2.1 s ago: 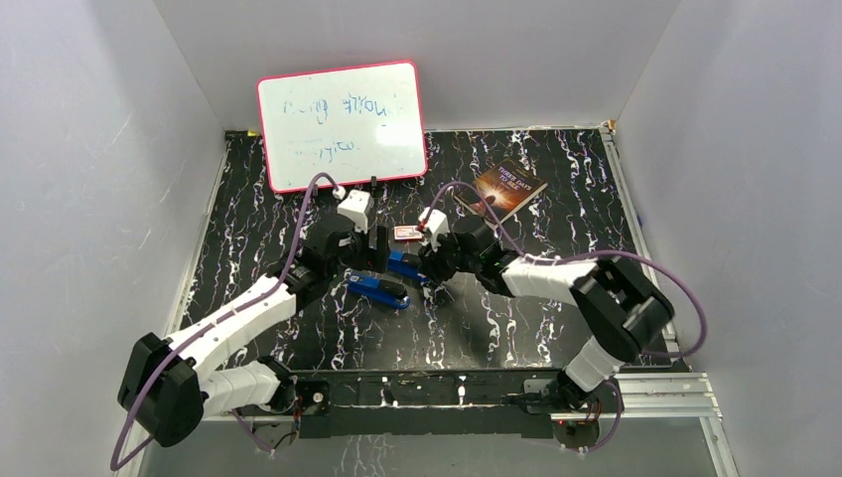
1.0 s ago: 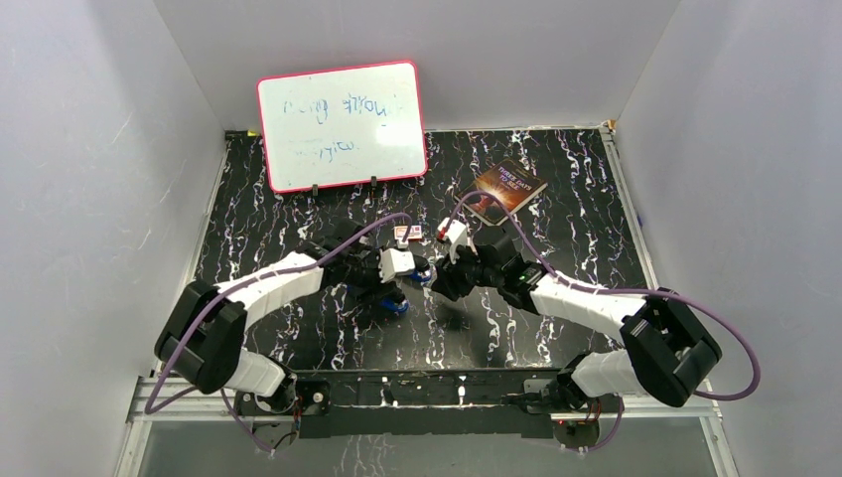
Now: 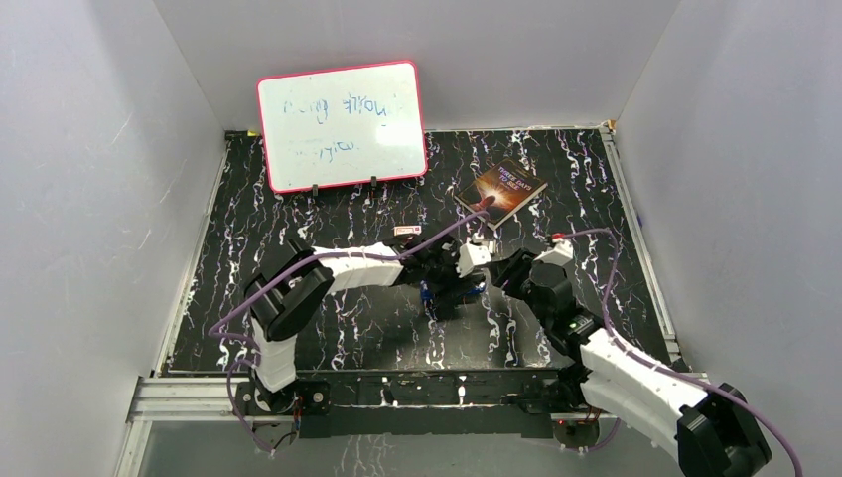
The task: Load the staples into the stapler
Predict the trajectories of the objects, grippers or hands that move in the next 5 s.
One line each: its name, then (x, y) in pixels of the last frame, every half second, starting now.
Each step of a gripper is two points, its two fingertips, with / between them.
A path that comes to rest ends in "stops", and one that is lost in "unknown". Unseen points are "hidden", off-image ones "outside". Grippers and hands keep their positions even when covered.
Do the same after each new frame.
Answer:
blue and black stapler: (453, 289) (456, 286) (458, 285) (455, 290) (456, 290) (461, 290) (463, 290) (465, 290) (474, 282) stops
robot's left gripper: (449, 279)/(456, 300) (436, 285)/(442, 297) (441, 288)/(446, 296) (442, 297)/(447, 305) (447, 297)/(453, 304) (452, 296)/(458, 302) (454, 296)/(460, 303) (456, 295)/(461, 302) (460, 283)/(465, 292) (437, 238)/(448, 263) (387, 253)/(391, 272)
robot's right gripper: (490, 263)/(505, 269) (479, 267)/(488, 280) (472, 266)/(480, 280) (468, 264)/(475, 277) (465, 260)/(472, 273) (467, 259)/(474, 272) (470, 263)/(475, 273) (475, 265)/(484, 280) (499, 274)/(514, 293) (499, 268)/(518, 282) (485, 275)/(506, 283)

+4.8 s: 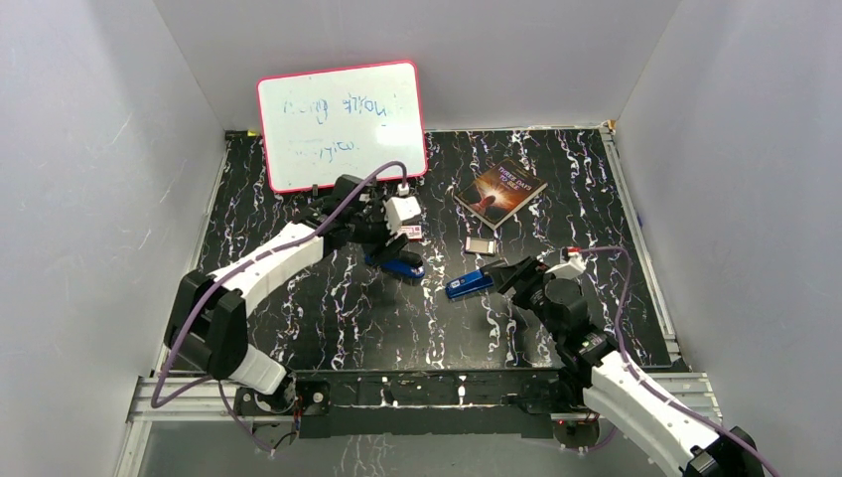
blue and black stapler: (393, 262) (396, 262) (411, 265) (422, 272) (431, 278) (437, 279) (437, 276) (435, 273) (436, 272) (437, 272) (428, 275)
robot's left gripper: (393, 234)/(401, 256) (389, 247)/(391, 262) (403, 258)/(404, 260) (416, 271)/(416, 272) (416, 276)/(421, 281) (411, 270)/(414, 289) (420, 262)/(420, 280) (418, 249)/(420, 269) (418, 263)/(418, 281) (412, 271)/(414, 279) (407, 291)/(413, 296)
robot's right gripper: (491, 269)/(511, 279) (484, 274)/(504, 282) (484, 273)/(505, 283) (472, 254)/(489, 266) (440, 247)/(453, 264) (443, 243)/(456, 259) (450, 245)/(463, 261) (451, 247)/(465, 263) (453, 246)/(466, 262) (458, 255)/(472, 272) (433, 249)/(445, 263)

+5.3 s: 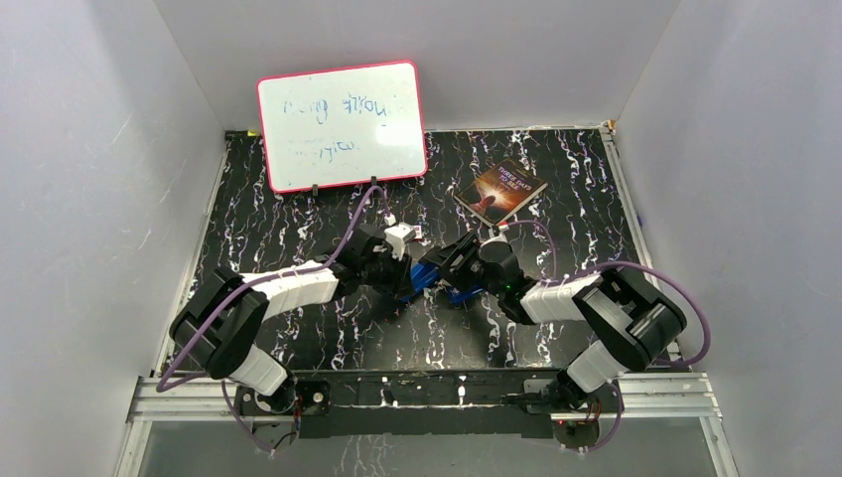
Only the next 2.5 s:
robot's left gripper: (408, 288)/(415, 292) (411, 289)/(418, 293) (411, 291)/(419, 295) (409, 293)/(416, 297) (395, 286)/(402, 293) (383, 260)/(400, 282)
robot's right gripper: (426, 255)/(437, 268) (423, 254)/(434, 269) (425, 261)/(432, 270) (424, 263)/(431, 272) (425, 247)/(440, 261) (459, 234)/(484, 241)

